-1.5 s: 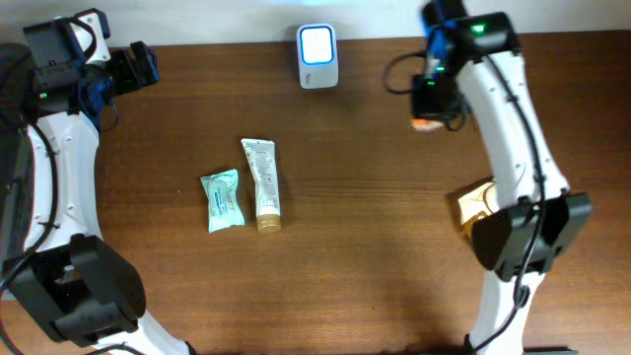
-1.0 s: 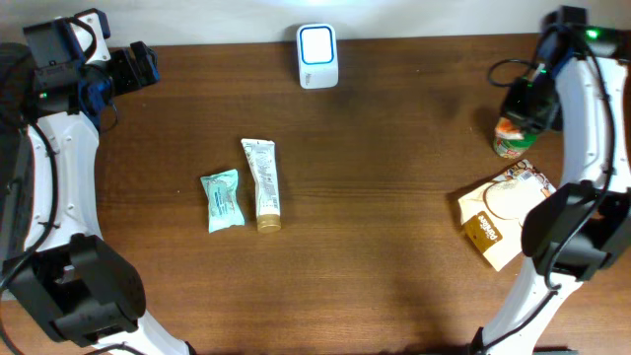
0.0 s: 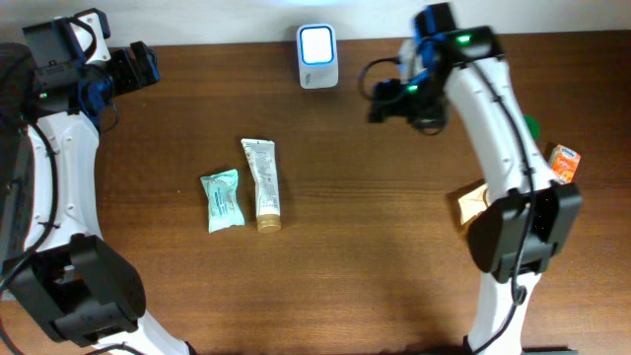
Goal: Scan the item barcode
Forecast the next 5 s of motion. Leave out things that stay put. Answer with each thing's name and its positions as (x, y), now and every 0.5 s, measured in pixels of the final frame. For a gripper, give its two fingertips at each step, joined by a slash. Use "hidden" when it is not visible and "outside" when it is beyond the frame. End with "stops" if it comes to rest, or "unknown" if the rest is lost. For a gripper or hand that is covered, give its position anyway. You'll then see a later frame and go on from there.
white tube with gold cap: (263, 184) (270, 183) (276, 182) (279, 178) (275, 170) (272, 161) (274, 159) (279, 162) (287, 161) (303, 150) (323, 131)
robot's right gripper: (366, 120)/(408, 124) (262, 179)/(262, 179) (258, 212)/(258, 212) (323, 188)/(323, 188) (329, 130)/(330, 130) (271, 144)/(290, 141) (259, 170)/(282, 173) (276, 173)/(281, 173) (279, 172)/(294, 170) (282, 176)/(282, 176) (331, 138)/(332, 138)

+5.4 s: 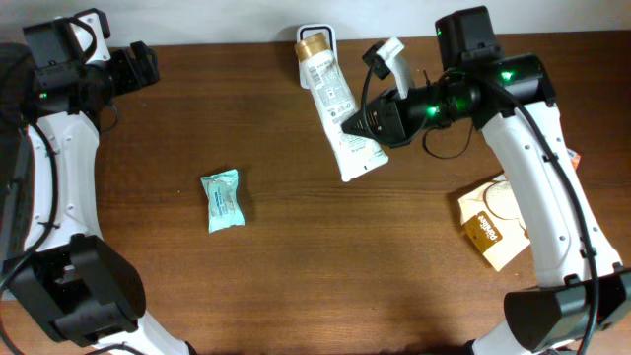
white tube with gold cap: (340, 109) (349, 73) hidden hidden (339, 44) (337, 43) (377, 83) (447, 148) (466, 177) (461, 187) (461, 187)
robot's right gripper: (347, 127)/(347, 127) (351, 90)/(351, 90) (340, 31)/(341, 31) (345, 53)/(345, 53) (351, 55)/(351, 55) (344, 60)/(344, 60) (399, 88)/(399, 88) (448, 151)/(449, 151) (457, 175)/(477, 178) (369, 119)/(394, 119) (229, 183)/(252, 174)

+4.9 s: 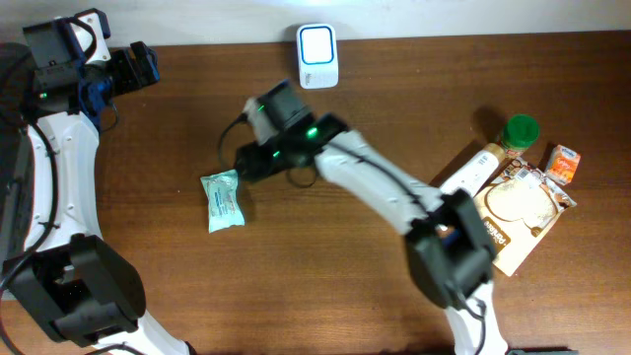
teal packet: (223, 200) (218, 201) (214, 202) (215, 202) (216, 202) (219, 202) (233, 202) (281, 198) (286, 198) (284, 196) (284, 191)
robot's right gripper: (235, 170)/(260, 161) (225, 201)/(243, 197) (221, 205)/(229, 204) (254, 199)/(255, 199) (221, 200)/(251, 197) (220, 208)/(232, 207) (234, 208)/(234, 208) (326, 174)/(327, 173) (250, 216)/(263, 211) (281, 217)/(295, 213) (298, 176)/(325, 176)

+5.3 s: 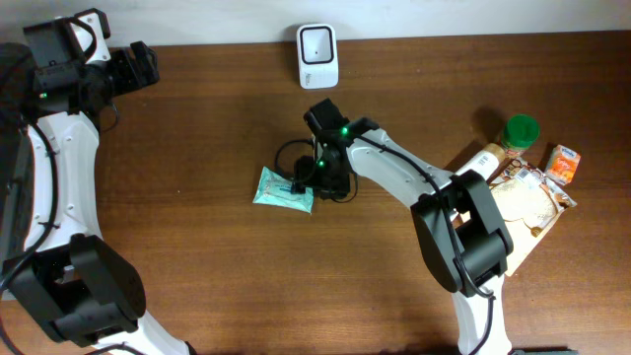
teal packet: (284, 191) (276, 188) (272, 189) (272, 189) (272, 189) (261, 194) (257, 197) (257, 197) (256, 197) (249, 193) (255, 195)
robot's right gripper: (295, 190)/(320, 194) (290, 195)/(295, 196) (302, 186)/(302, 186) (287, 174)/(316, 158) (275, 190)/(296, 172) (282, 189)/(282, 188) (276, 172)/(292, 165) (263, 180)/(298, 184) (260, 192)/(288, 200) (265, 196)/(266, 196) (272, 187)/(272, 187)

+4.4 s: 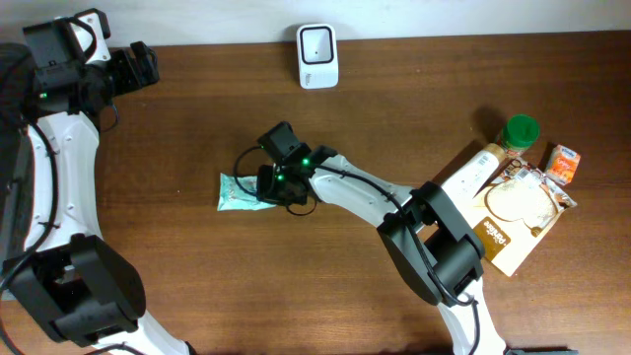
teal packet: (248, 192) (254, 194) (258, 196) (258, 196) (257, 197) (256, 195) (292, 181) (317, 178) (332, 181) stops
robot's left gripper: (106, 68)/(153, 54) (106, 68)/(153, 54) (106, 68)/(153, 54) (106, 68)/(153, 54) (106, 68)/(153, 54) (107, 70)/(154, 56) (107, 70)/(154, 56) (112, 84)/(158, 69) (170, 98)/(171, 97) (300, 154)/(301, 154) (291, 181)/(313, 171)
robot's right gripper: (266, 196)/(266, 196) (271, 192)/(271, 192) (274, 172)/(289, 165) (268, 187)/(288, 181) (269, 190)/(287, 186) (268, 192)/(268, 192) (301, 178)/(302, 178) (351, 158)/(351, 158) (369, 149)/(380, 150) (352, 163)/(370, 166) (351, 166)/(370, 170)

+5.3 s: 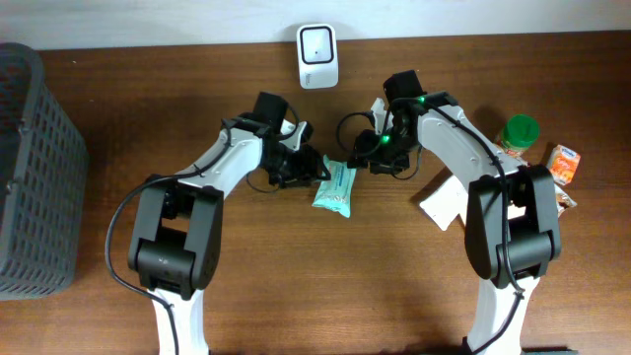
teal packet: (336, 185) (338, 188) (334, 180) (295, 169) (298, 175) (328, 191) (330, 196) (325, 197) (320, 199) stops
robot's left gripper: (309, 180)/(327, 176) (326, 199)/(338, 197) (324, 196)/(324, 196) (281, 172)/(281, 172) (259, 184)/(259, 184) (321, 195)/(321, 195) (279, 174)/(279, 174) (292, 187)/(292, 187) (316, 193)/(336, 205) (276, 155)/(300, 155) (258, 176)/(273, 172)
robot's right gripper: (351, 166)/(370, 170) (351, 166)/(369, 170) (351, 166)/(369, 169) (350, 166)/(369, 169) (350, 166)/(369, 169) (396, 146)/(416, 156) (406, 139)/(425, 150) (406, 140)/(425, 150) (407, 140)/(426, 150) (394, 149)/(419, 156) (331, 189)/(353, 181)

